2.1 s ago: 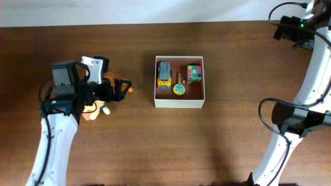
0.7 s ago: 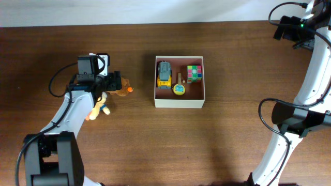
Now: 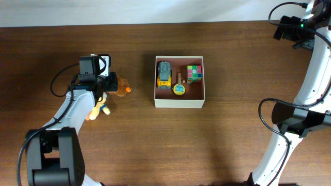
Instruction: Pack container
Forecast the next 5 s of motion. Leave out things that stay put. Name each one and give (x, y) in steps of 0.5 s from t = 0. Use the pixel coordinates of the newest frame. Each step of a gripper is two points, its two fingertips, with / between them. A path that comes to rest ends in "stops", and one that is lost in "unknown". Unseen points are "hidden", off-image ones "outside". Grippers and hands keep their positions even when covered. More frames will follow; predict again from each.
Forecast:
brown plush toy: (118, 86) (118, 86) (121, 86) (134, 66) (169, 74) (186, 81) (189, 87) (186, 88) stops
robot's left gripper: (107, 79)/(115, 79) (114, 81)/(114, 81) (115, 81)/(116, 81) (126, 61)/(127, 61) (167, 70)/(168, 70) (180, 75)/(180, 75) (179, 82)/(180, 82) (179, 78)/(191, 74) (176, 75)/(192, 75) (101, 85)/(127, 78) (76, 85)/(103, 81)

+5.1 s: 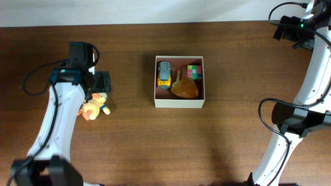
yellow plush duck: (93, 106) (93, 106) (93, 106) (94, 104) (96, 101) (103, 92) (133, 76) (158, 73) (169, 81) (173, 85) (167, 85)
robot's left gripper: (77, 88)/(104, 86) (85, 108)/(106, 109) (86, 107)/(105, 108) (87, 110)/(96, 110) (95, 107)/(95, 107) (102, 103)/(103, 103) (123, 76)/(123, 76) (162, 71)/(163, 71) (173, 86)/(173, 86) (169, 87)/(170, 87) (156, 83)/(170, 88)

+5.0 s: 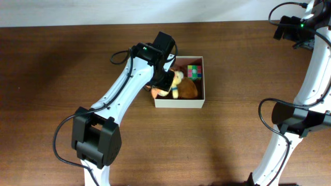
robot's left gripper: (156, 83)/(170, 88) (167, 79)/(169, 79) (166, 80)/(166, 80) (167, 85)/(167, 85) (168, 87)/(168, 87) (171, 73)/(171, 73) (171, 73)/(171, 73) (173, 79)/(173, 79) (173, 84)/(173, 84) (175, 73)/(175, 73) (141, 61)/(157, 61)

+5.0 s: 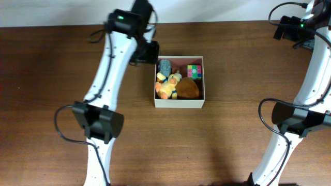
robot's left gripper: (141, 61)/(157, 61) (110, 61)/(136, 56) (100, 60)/(126, 54) (55, 43)/(90, 39) (61, 57)/(96, 58) (69, 98)/(101, 99) (74, 108)/(106, 111) (85, 113)/(113, 115) (86, 117)/(114, 119) stops

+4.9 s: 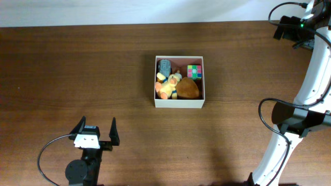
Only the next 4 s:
robot's right gripper: (276, 36)/(304, 45) (266, 34)/(301, 40) (264, 52)/(300, 57) (256, 86)/(289, 87) (246, 106)/(277, 104) (242, 107)/(271, 104) (232, 114)/(258, 112) stops

